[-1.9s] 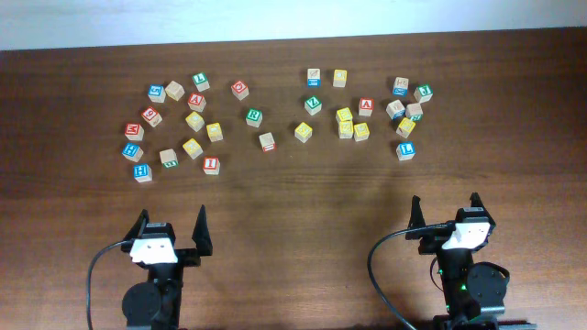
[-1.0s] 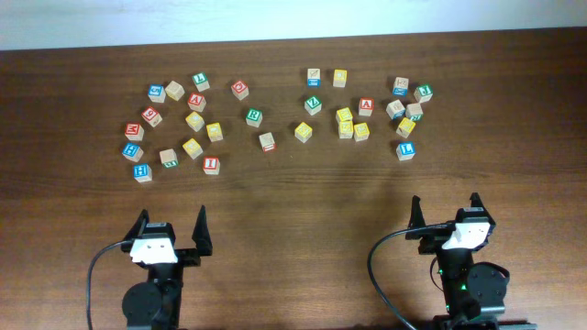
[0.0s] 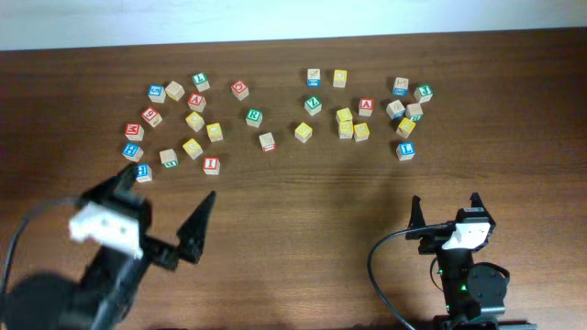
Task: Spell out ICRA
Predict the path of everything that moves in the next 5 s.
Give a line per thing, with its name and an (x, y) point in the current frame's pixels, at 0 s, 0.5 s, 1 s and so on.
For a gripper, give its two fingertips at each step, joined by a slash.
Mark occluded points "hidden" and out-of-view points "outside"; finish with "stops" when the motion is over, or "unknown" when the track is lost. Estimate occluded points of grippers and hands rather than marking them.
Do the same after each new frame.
red letter I block: (212, 166) (212, 166) hidden hidden (212, 166) (213, 167) (216, 168) (219, 172) (257, 189) (268, 196) (270, 200)
robot's left gripper: (136, 165)/(202, 188) (179, 161)/(224, 160) (181, 175)/(226, 173) (192, 170)/(227, 172) (201, 166)/(229, 167) (203, 169)/(228, 170) (212, 167)/(224, 167) (214, 172)/(222, 172) (251, 184)/(258, 183) (282, 208)/(293, 208) (268, 203)/(278, 202)

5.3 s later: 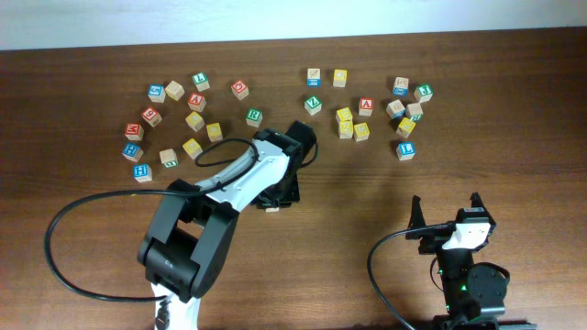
robot's left gripper: (265, 205)/(275, 204) (262, 201)/(272, 200) (262, 201)/(271, 201) (254, 201)/(269, 200) (255, 202)/(266, 202) (255, 203)/(265, 202) (256, 204)/(266, 203) (251, 204)/(268, 203) (251, 175)/(270, 174) (158, 121)/(189, 106) (168, 109)/(196, 94)

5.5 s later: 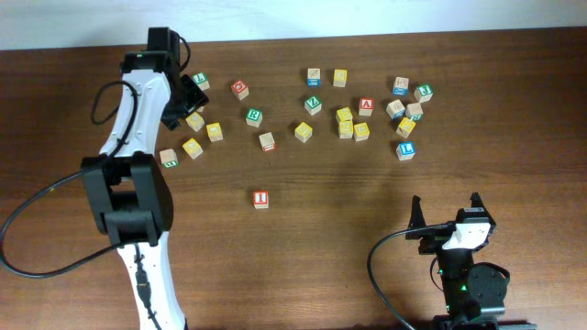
yellow letter C block: (194, 121) (195, 122) (195, 123) (195, 124) (196, 113) (218, 113) (259, 144) (290, 205) (304, 212) hidden hidden
robot's left gripper: (181, 122)/(200, 106) (181, 119)/(199, 105) (188, 125)/(200, 116) (191, 127)/(200, 120) (185, 119)/(192, 114) (246, 130)/(254, 127) (248, 148)/(259, 146) (281, 198)/(292, 197) (281, 204)/(306, 202) (292, 212)/(314, 211) (295, 216)/(305, 215)

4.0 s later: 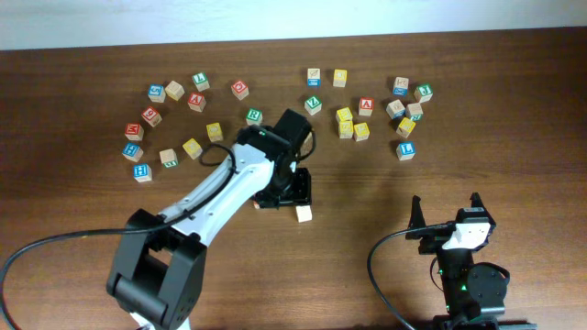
yellow letter C block: (304, 212) hidden hidden (305, 188) (280, 167) hidden (246, 153) hidden hidden hidden (210, 168)
robot's left gripper: (281, 204)/(306, 202) (292, 212)/(314, 211) (295, 216)/(305, 215) (282, 176)/(290, 177) (277, 167)/(286, 170) (277, 164)/(285, 166) (233, 154)/(241, 156) (215, 175)/(226, 178) (212, 172)/(220, 175) (215, 176)/(227, 180) (204, 167)/(212, 170)

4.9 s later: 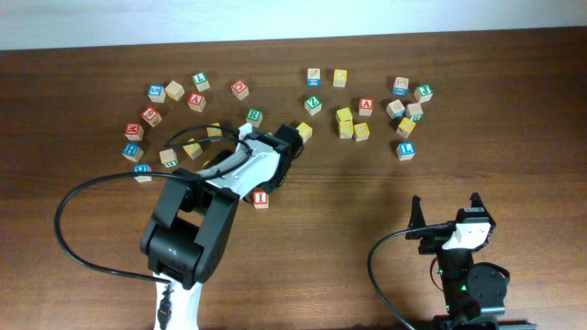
yellow letter C block: (211, 168) (205, 170) (199, 172) hidden hidden (205, 158) hidden hidden hidden hidden hidden
robot's left gripper: (206, 170)/(215, 173) (211, 165)/(220, 168) (178, 141)/(197, 131) (191, 180)/(203, 162) (190, 183)/(199, 168) (195, 173)/(200, 167) (283, 153)/(290, 151) (336, 159)/(343, 160) (332, 139)/(342, 141) (328, 148)/(337, 150) (320, 133)/(343, 143)

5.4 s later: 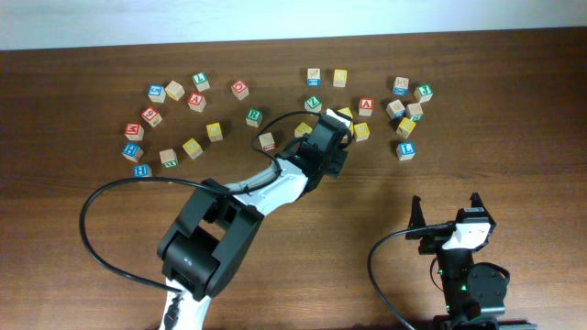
yellow letter C block: hidden (356, 160) (356, 197) (363, 198) (410, 224) (410, 224) (410, 224) (410, 224) (410, 224) (410, 224) (392, 221)
robot's left gripper: (325, 143)/(335, 147) (351, 148)/(358, 150) (362, 200)/(366, 201) (347, 195)/(352, 182) (358, 163)/(364, 145) (327, 120)/(341, 107) (198, 104)/(246, 92) (118, 153)/(162, 126) stops
robot's right gripper: (416, 197)/(464, 195) (416, 197)/(464, 195) (416, 197)/(464, 195) (416, 197)/(464, 195) (416, 197)/(464, 195) (416, 197)/(464, 195) (407, 197)/(452, 191) (403, 191)/(452, 169) (392, 222)/(433, 222) (391, 217)/(421, 226) (384, 216)/(392, 219)

